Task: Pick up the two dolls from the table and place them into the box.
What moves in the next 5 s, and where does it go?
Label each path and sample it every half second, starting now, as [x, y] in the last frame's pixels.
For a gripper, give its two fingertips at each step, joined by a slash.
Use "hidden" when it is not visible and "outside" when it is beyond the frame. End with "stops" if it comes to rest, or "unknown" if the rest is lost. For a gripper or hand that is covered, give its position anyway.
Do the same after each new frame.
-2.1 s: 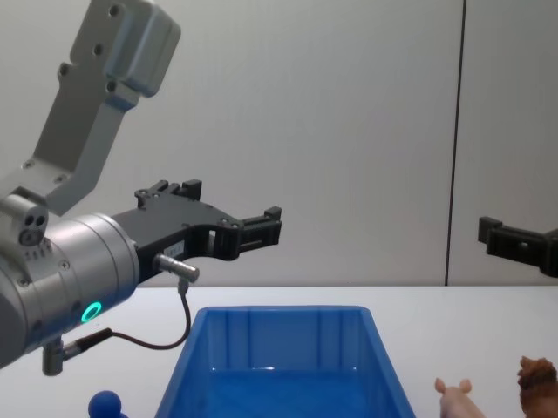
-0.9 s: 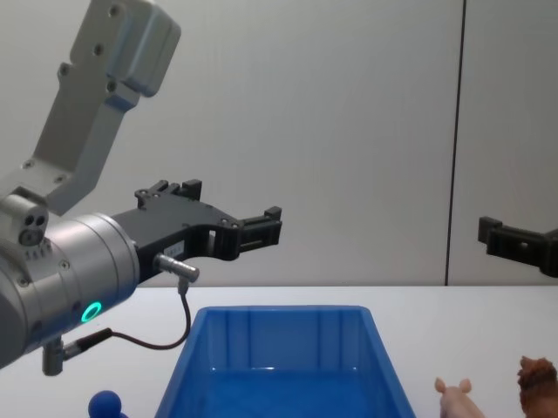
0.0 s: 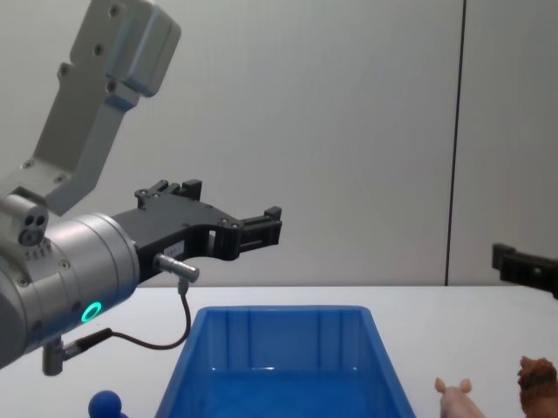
brown toy lion: [547, 406] [547, 406] [547, 406] [548, 406] [552, 407] [547, 392] [509, 329] [422, 292] [342, 351] [316, 395] [318, 395]
robot's right gripper: [497, 260]/outside [533, 316]/outside [546, 385]/outside outside outside outside [510, 356]/[534, 351] [425, 313]/[446, 307] [331, 327]/[356, 317] [306, 343]/[361, 322] [351, 336]/[420, 313]

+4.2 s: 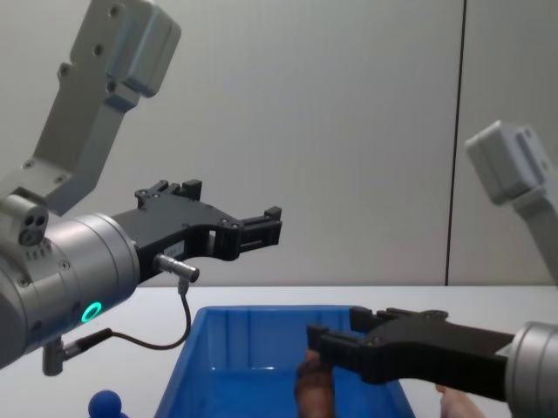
pink toy pig: [461, 412] [461, 412] [461, 412] [461, 412] [461, 412] [461, 412] [461, 413] [424, 366] [387, 318] [353, 338] [342, 413]
robot's right gripper: [311, 336]/[347, 322] [318, 342]/[383, 317] [377, 337]/[449, 314] [420, 364]/[498, 342] [424, 407]/[503, 386] outside/[491, 413] outside [432, 400]/[462, 391] [385, 323]/[413, 313] [322, 320]/[362, 302] [315, 330]/[384, 299]

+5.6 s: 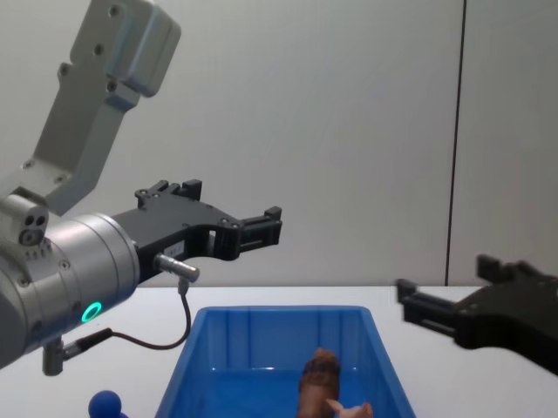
rounded blue toy: [107, 416] [107, 416] [107, 416] [107, 416] [107, 416] [107, 416] [107, 416] [105, 416] [98, 416] [102, 395] [121, 342]
robot's left gripper: [196, 191]/[270, 218] [196, 191]/[270, 218] [191, 192]/[266, 219] [125, 211]/[203, 235] [64, 254]/[144, 276] [59, 298]/[136, 318] [59, 334]/[132, 352] [60, 367]/[133, 383] [72, 387]/[124, 397] [84, 399]/[107, 403] [93, 359]/[110, 361]
robot's right gripper: [404, 290]/[480, 267] [458, 279]/[540, 261] [476, 276]/outside [481, 275]/outside stops

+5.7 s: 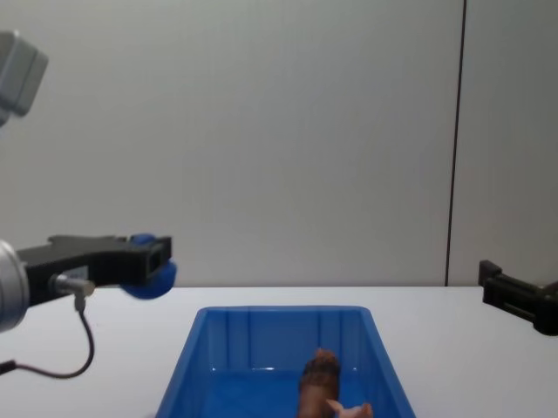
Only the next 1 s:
rounded blue toy: [147, 268] [218, 318] [289, 368]
robot's left gripper: [149, 242]/[163, 245] [210, 213]/[233, 216] [257, 208]/[307, 214]

